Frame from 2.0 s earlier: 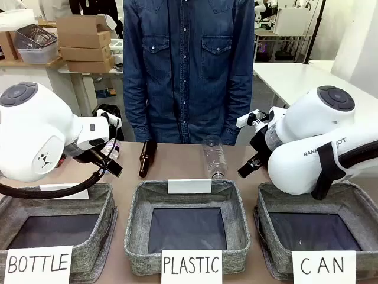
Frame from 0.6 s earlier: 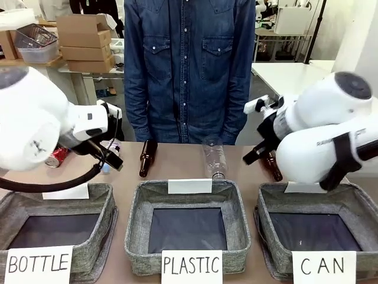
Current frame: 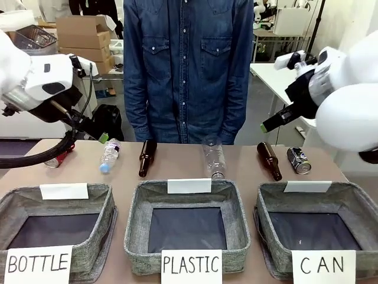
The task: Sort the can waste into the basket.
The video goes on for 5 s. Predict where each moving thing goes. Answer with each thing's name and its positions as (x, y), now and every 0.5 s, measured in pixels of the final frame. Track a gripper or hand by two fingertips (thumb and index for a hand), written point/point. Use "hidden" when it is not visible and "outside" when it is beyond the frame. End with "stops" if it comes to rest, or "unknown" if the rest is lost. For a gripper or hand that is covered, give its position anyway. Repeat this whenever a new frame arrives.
brown glass bottle: (269, 160) (269, 160) (269, 160) (269, 160) (269, 160) (267, 159) (209, 91) (189, 49) (178, 35) (161, 27) (80, 137)
hand on the left: outside outside outside outside outside outside outside (166, 99)/(169, 111) (172, 43)/(181, 56) (175, 29)/(165, 41) (99, 136)/(65, 150)
hand on the right: outside outside outside outside (249, 137)/(252, 145) (253, 151)/(269, 156) (204, 81)/(200, 101) (193, 45)/(178, 61) (196, 31)/(186, 30) (194, 86)/(184, 95) (219, 138)/(223, 145)
robot's left gripper: (104, 138)/(83, 125) (88, 126)/(81, 133) (44, 93)/(47, 119) (47, 94)/(51, 120) (35, 103)/(30, 124) (12, 123)/outside (16, 122)/outside (52, 130)/(29, 131) (72, 143)/(52, 146) (51, 124)/(37, 129) outside
robot's right gripper: (289, 117)/(266, 127) (296, 121)/(289, 114) (320, 122)/(327, 94) (322, 121)/(329, 94) stops

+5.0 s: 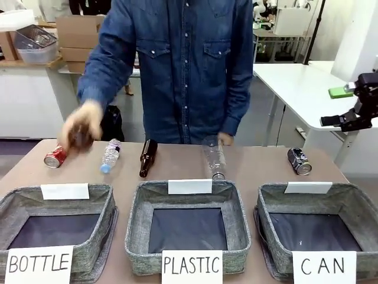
crushed red can: (60, 153) (60, 153) (60, 153) (60, 153) (60, 153) (60, 153) (60, 153) (60, 153) (61, 153) (55, 147) (47, 137)
small plastic bottle with blue cap: (110, 156) (110, 156) (110, 156) (110, 156) (110, 156) (110, 156) (110, 156) (110, 156) (110, 156) (116, 148) (136, 121)
brown glass bottle: (80, 137) (65, 182) (50, 227) (38, 232) (37, 232) stops
hand on the left: (99, 136)/(65, 150) (88, 158)/(57, 170) (77, 180)/(50, 191) (138, 144)/(129, 149) outside outside outside outside (131, 139)/(120, 143) (126, 147)/(116, 151) (142, 118)/(137, 123)
robot's left gripper: outside outside outside outside (58, 150)/(45, 144) (67, 152)/(51, 145) (72, 154)/(56, 148) (69, 156)/(58, 152) (68, 158)/(61, 155) (67, 157)/(60, 155) (41, 124)/(33, 123)

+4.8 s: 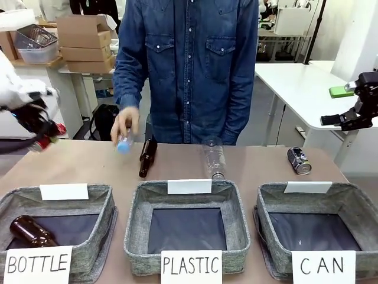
crushed red can: (47, 137) hidden hidden hidden (24, 128) (46, 132) (69, 137) (172, 159) (296, 186) (306, 200) (311, 196)
small plastic bottle with blue cap: (126, 136) (151, 99) (176, 62) (184, 198) (177, 227) stops
hand on the left: (135, 133)/(123, 136) (151, 96)/(157, 103) (167, 59)/(191, 70) (187, 175)/(195, 198) (194, 225)/(187, 238) (178, 187)/(172, 194) (163, 148)/(157, 151) outside outside outside outside
robot's left gripper: (57, 144)/(50, 142) outside outside outside (29, 142)/(35, 131) outside (41, 151)/(50, 138) (240, 175)/(240, 156) (344, 202)/(340, 182) (305, 211)/(304, 196) (320, 206)/(317, 192)
robot's right gripper: (323, 121)/(330, 94) (323, 120)/(331, 94) (323, 120)/(331, 94) (323, 120)/(331, 94) (323, 121)/(331, 94) (323, 121)/(331, 94) (355, 115)/(364, 88) outside outside stops

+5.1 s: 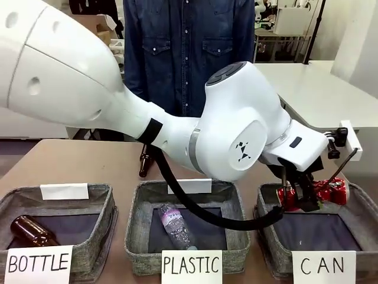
crushed red can: (313, 195) (321, 212) (329, 229) (334, 239) stops
small plastic bottle with blue cap: (177, 228) (177, 228) (177, 228) (176, 228) (176, 227) (176, 227) (176, 227) (176, 228) (173, 232) (169, 235) (169, 235)
large clear plastic bottle: hidden hidden hidden (211, 127) (196, 57) (187, 75) (200, 163) (206, 212) (201, 221) (198, 224) (198, 224)
hand on the right: outside outside outside (206, 120)/(216, 128) (207, 63)/(188, 70) (195, 64)/(184, 92) (189, 136)/(210, 168) (188, 193)/(220, 212) (193, 169)/(218, 188) (211, 112)/(204, 123) (216, 143)/(220, 149)
robot's left gripper: (321, 206)/(317, 189) (324, 213)/(319, 186) (322, 214)/(315, 181) (244, 188)/(240, 160) (63, 159)/(61, 149) (4, 137)/outside (10, 138)/(4, 158) stops
robot's right gripper: outside outside outside outside outside (362, 120)/(373, 95) (342, 115)/(350, 89) (345, 116)/(354, 90) (345, 116)/(354, 90) (348, 128)/(342, 114) (377, 138)/(354, 137)

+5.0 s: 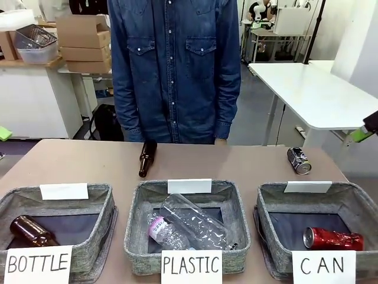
brown glass bottle: (148, 157) (148, 157) (148, 157) (148, 157) (148, 157) (157, 144) (175, 88) (182, 52) (172, 68) (132, 126) (98, 180)
crushed black can: (299, 161) (299, 161) (299, 161) (299, 161) (299, 161) (299, 161) (299, 161) (302, 160) (318, 149) (349, 151) (354, 162)
hand on the left: outside outside outside (158, 138)/(149, 140) (158, 147)/(146, 151) (165, 133)/(150, 144) (169, 79)/(169, 91) (169, 55)/(180, 58) (161, 67)/(169, 74) (130, 111)/(123, 131) (104, 172)/(91, 185)
robot's right gripper: (377, 138)/(354, 137) (367, 137)/(338, 137) (326, 153)/(300, 152) (317, 159)/(294, 156) (305, 164)/(283, 159) (299, 164)/(292, 163) (297, 163)/(296, 162) (304, 164)/(294, 162) (316, 149)/(306, 148) (345, 156)/(344, 160) (350, 173)/(360, 185)

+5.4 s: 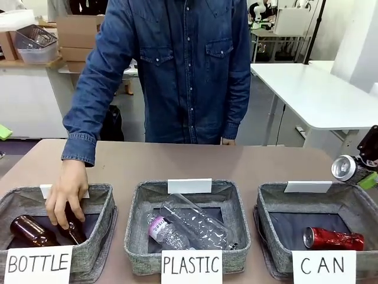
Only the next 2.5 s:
crushed red can: (334, 239) (331, 237) (328, 235) stops
brown glass bottle: (70, 224) (67, 223) (63, 223) stops
crushed black can: (358, 172) (337, 206) (316, 240) (311, 247) stops
hand on the left: (83, 220)/(66, 228) (111, 185)/(100, 191) (140, 149)/(134, 154) outside outside outside
robot's right gripper: (352, 172)/(364, 185) (350, 165)/(368, 186) (347, 162)/(369, 186) (337, 151)/(354, 151) (333, 145)/(342, 119) (333, 145)/(343, 124)

